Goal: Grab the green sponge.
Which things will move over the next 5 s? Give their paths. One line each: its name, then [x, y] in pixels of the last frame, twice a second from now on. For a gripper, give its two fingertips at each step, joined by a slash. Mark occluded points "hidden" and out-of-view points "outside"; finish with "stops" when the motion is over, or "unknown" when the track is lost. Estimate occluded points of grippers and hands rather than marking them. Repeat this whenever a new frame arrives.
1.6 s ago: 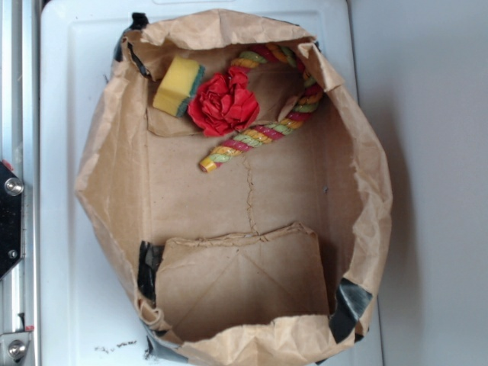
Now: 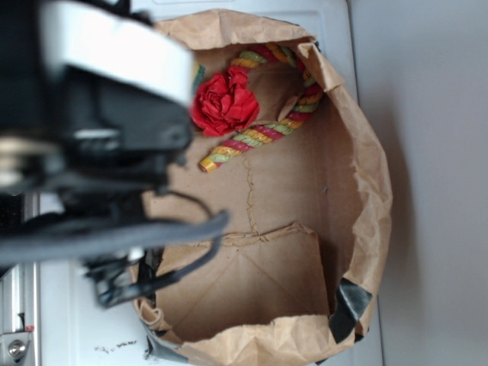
black robot gripper: [126, 217]/[130, 107] [191, 177]/[177, 84] [226, 152]/[201, 70] [222, 151]/[198, 70] [206, 155]/[188, 75] [210, 152]/[192, 74] [202, 151]/[186, 74] [182, 145]/[176, 72] [176, 137]/[180, 67] [181, 134]/[189, 65] [177, 127]/[193, 66]

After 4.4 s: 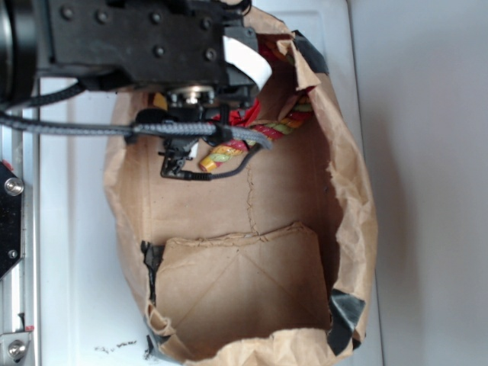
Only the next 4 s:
yellow and green sponge: [178, 86] [178, 86] hidden hidden hidden [227, 99] hidden hidden hidden
red crumpled paper: [223, 103] [223, 103] hidden [213, 106] [218, 104] [215, 97] hidden hidden hidden
black robot gripper: [181, 136]/[189, 66] [178, 128]/[192, 65] [171, 127]/[189, 72] [163, 129]/[176, 85] [163, 131]/[175, 88] [208, 125]/[220, 80] [212, 149]/[223, 99] [197, 181]/[209, 126] [183, 213]/[194, 153]

